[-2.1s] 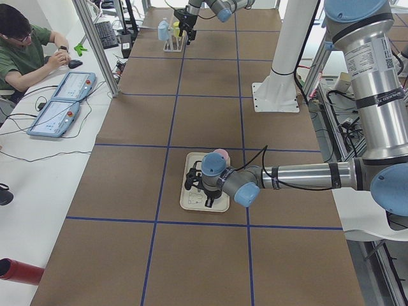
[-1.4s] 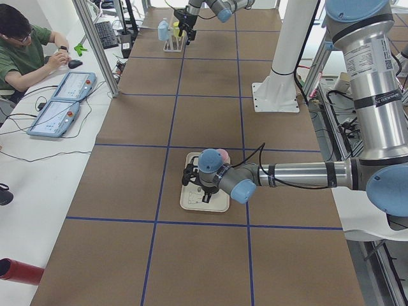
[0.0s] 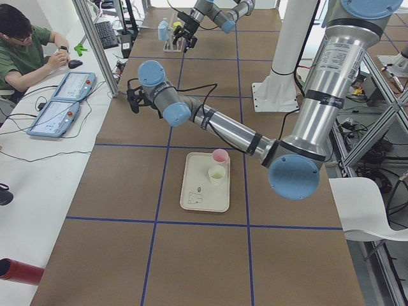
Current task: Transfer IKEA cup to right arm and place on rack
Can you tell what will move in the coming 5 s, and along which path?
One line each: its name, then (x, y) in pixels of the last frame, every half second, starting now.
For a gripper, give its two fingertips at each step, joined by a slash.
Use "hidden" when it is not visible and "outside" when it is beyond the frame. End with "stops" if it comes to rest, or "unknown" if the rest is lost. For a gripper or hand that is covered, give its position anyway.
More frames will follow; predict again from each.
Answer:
grey cup: hidden hidden hidden (184, 50) (187, 49) (192, 47) hidden hidden hidden hidden hidden
robot's left gripper: (161, 108)/(161, 107) (170, 80)/(170, 80) (183, 71)/(183, 70) (188, 64)/(188, 63) (192, 59)/(192, 58) (195, 58)/(195, 58) (197, 54)/(196, 54) stops
robot's right gripper: (184, 54)/(174, 46) (186, 59)/(176, 50) (193, 59)/(181, 52) (201, 63)/(188, 55) (203, 64)/(190, 56) (204, 62)/(190, 54) (204, 62)/(190, 53) (203, 61)/(190, 53) stops

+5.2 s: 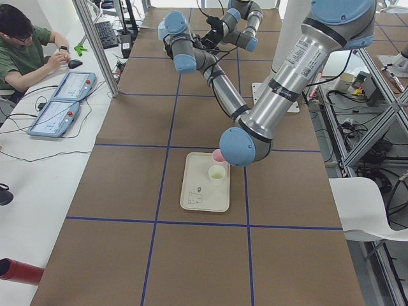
grey cup: hidden hidden hidden hidden (175, 35) (174, 19) (173, 4) hidden hidden hidden (180, 6)
robot's left gripper: (199, 56)/(199, 56) (200, 60)/(194, 49) (192, 64)/(184, 48) (178, 89)/(173, 70) (171, 126)/(171, 107) (171, 145)/(174, 126) (172, 147)/(175, 128) stops
robot's right gripper: (200, 61)/(191, 54) (200, 61)/(190, 55) (200, 60)/(191, 53) (191, 55)/(183, 46) (180, 43)/(172, 35) (173, 22)/(164, 15) (175, 2)/outside outside outside outside/(174, 0) (182, 4)/(175, 6)

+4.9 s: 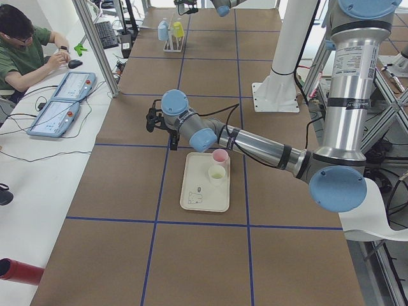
grey cup: (180, 4) (180, 11) (180, 16) (180, 18) (180, 19) (180, 20) (180, 20) stops
robot's left gripper: (175, 146)/(178, 127) (175, 146)/(178, 127) (175, 146)/(178, 127) (175, 146)/(177, 127) (174, 146)/(177, 127) (174, 146)/(177, 127) (174, 146)/(177, 127) (174, 146)/(177, 127) (175, 155)/(177, 136) (190, 168)/(192, 150) (207, 181)/(210, 164)
robot's right gripper: (182, 3)/(175, 5) (182, 7)/(175, 9) (180, 9)/(173, 12) (180, 11)/(174, 13) (181, 13)/(174, 15) (181, 14)/(174, 17) (181, 13)/(172, 17) (179, 9)/(169, 11) (181, 15)/(170, 10) (183, 22)/(173, 14) (182, 26)/(174, 18)

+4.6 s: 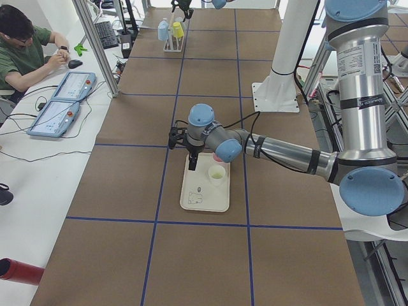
pale yellow-green cup: (217, 175) (217, 175) (217, 175) (213, 172) (204, 167) (196, 162) (187, 133) (177, 96) hidden hidden hidden
robot's left gripper: (194, 170)/(197, 153) (209, 183)/(212, 166) (213, 188)/(217, 172) (213, 187)/(215, 176) (214, 179)/(214, 179) (202, 177)/(202, 177) (184, 146)/(184, 145) (181, 104)/(181, 103) (182, 72)/(182, 72) (188, 58)/(188, 58) (197, 52)/(196, 52)
robot's right gripper: (183, 23)/(173, 14) (182, 27)/(174, 20) (186, 32)/(179, 26) (187, 32)/(180, 26) (187, 32)/(180, 26) (186, 32)/(179, 26) (185, 33)/(176, 27) (185, 37)/(175, 32) (190, 48)/(178, 42) (197, 58)/(185, 50) (199, 58)/(186, 50)

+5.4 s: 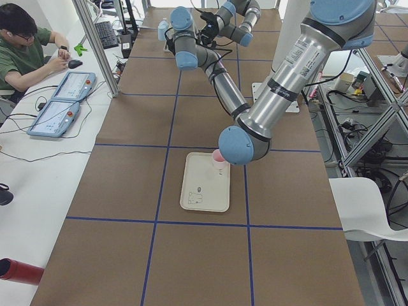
pale yellow-green cup: hidden hidden hidden hidden hidden hidden hidden (194, 42) (184, 37) (181, 25) (178, 15)
robot's left gripper: (198, 51)/(198, 51) (198, 52)/(198, 51) (199, 52)/(198, 51) (199, 52)/(199, 51) (198, 52)/(198, 52) (198, 51)/(198, 51) (200, 54)/(194, 43) (194, 63)/(186, 46) (182, 88)/(178, 70) (173, 125)/(174, 107) (168, 151)/(172, 132)
robot's right gripper: (200, 57)/(187, 49) (200, 56)/(187, 48) (200, 56)/(187, 48) (201, 57)/(188, 49) (201, 57)/(189, 49) (200, 56)/(189, 49) (199, 57)/(189, 51) (197, 54)/(188, 47) (191, 44)/(182, 36) (184, 28)/(175, 22) (183, 10)/(174, 8)

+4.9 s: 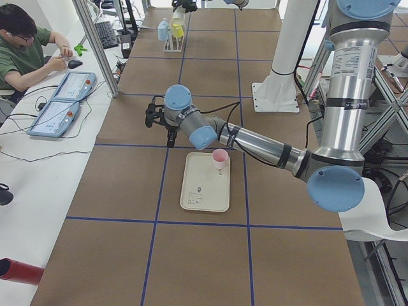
pale yellow-green cup: (178, 17) (178, 8) (177, 9) (176, 15) (174, 22) (173, 26) (173, 27) stops
robot's left gripper: (169, 147)/(173, 128) (167, 157)/(172, 137) stops
robot's right gripper: (183, 14)/(174, 11) (183, 4)/(174, 4) (183, 9)/(175, 11) (182, 14)/(173, 17) (179, 14)/(171, 17) (177, 15)/(170, 18) (178, 17)/(170, 20) (178, 19)/(170, 22) (176, 21)/(168, 24) stops

